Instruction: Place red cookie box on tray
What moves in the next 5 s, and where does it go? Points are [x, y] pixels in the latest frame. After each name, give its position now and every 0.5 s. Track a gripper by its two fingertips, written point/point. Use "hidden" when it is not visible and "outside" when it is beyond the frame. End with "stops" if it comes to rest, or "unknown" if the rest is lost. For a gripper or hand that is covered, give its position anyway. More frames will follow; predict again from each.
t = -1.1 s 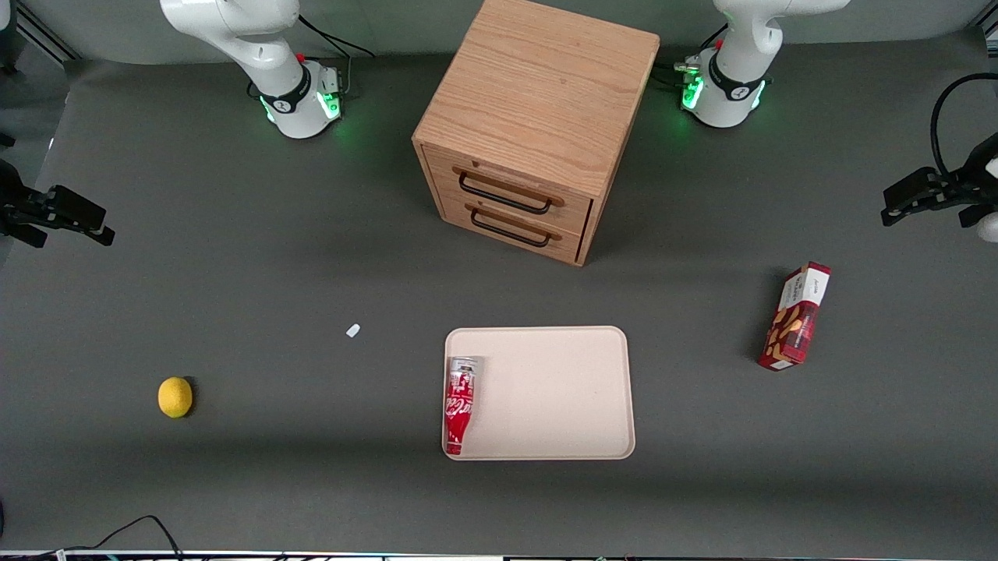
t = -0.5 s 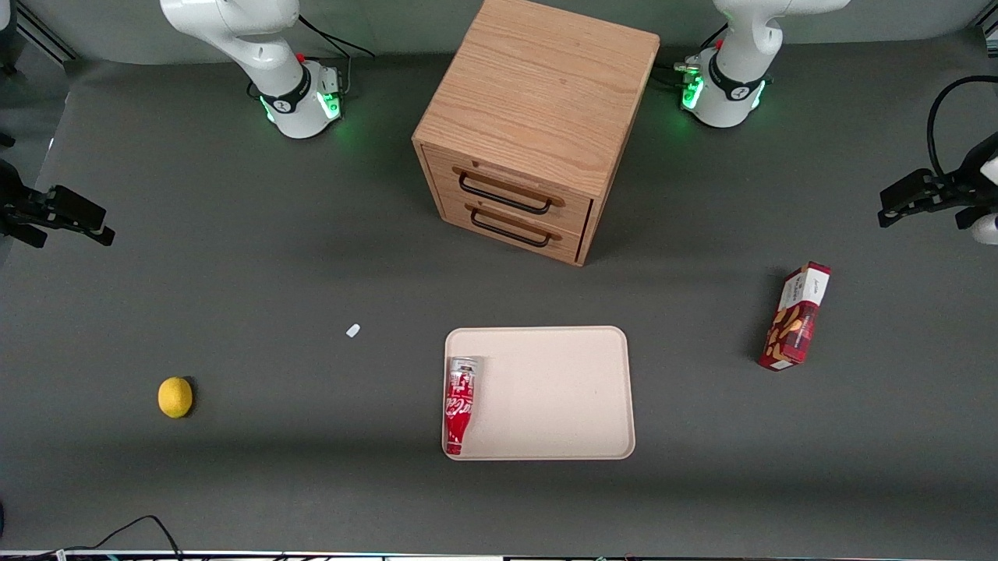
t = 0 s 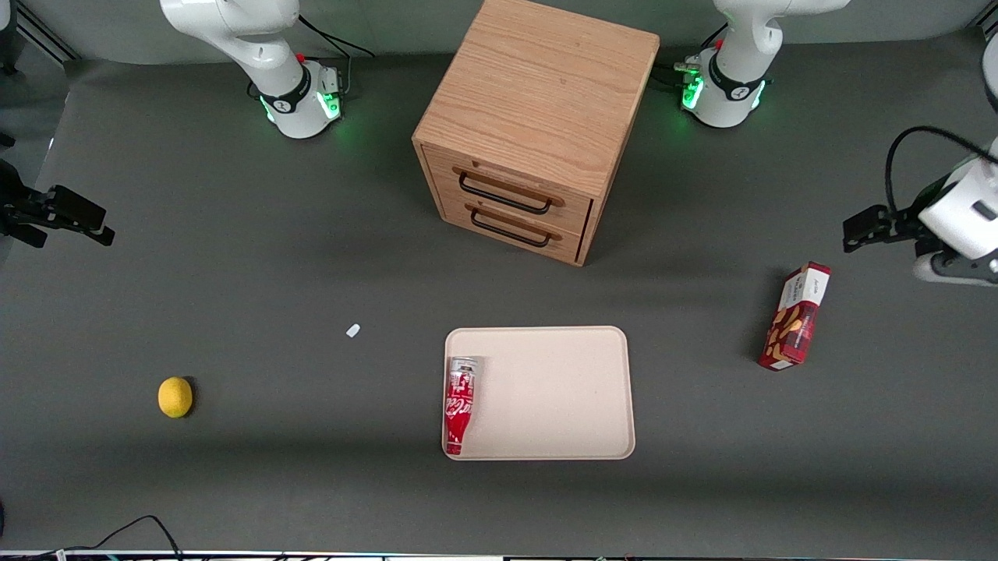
red cookie box: [795, 316] [795, 316] [795, 316] [795, 316] [794, 315] [811, 318] [825, 321] [789, 317] [720, 343] [650, 380] [622, 388]
gripper: [847, 248]/[913, 252] [797, 294]/[851, 306] [781, 308]/[828, 322] [770, 314]/[813, 329] [782, 321]/[797, 326] [797, 327]/[806, 330] [823, 331]/[833, 334] [796, 322]/[808, 324] [720, 354]/[732, 355] [642, 394]/[652, 394] [616, 397]/[625, 398]

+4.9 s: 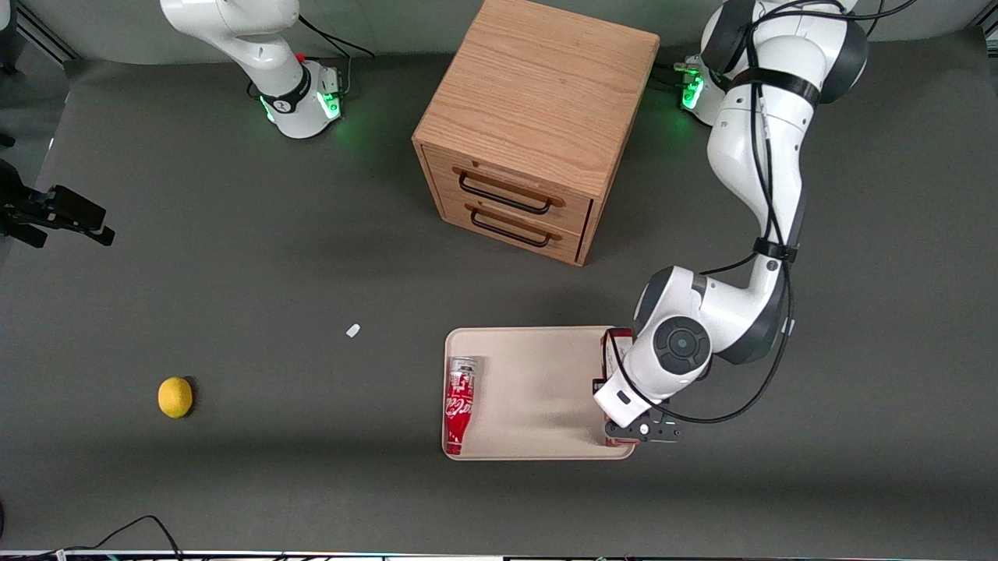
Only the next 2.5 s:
gripper: [617, 398]/[626, 399] [615, 395]/[626, 395] [598, 400]/[643, 402] [615, 410]/[663, 410] [736, 370]/[791, 359] [859, 284]/[920, 276]

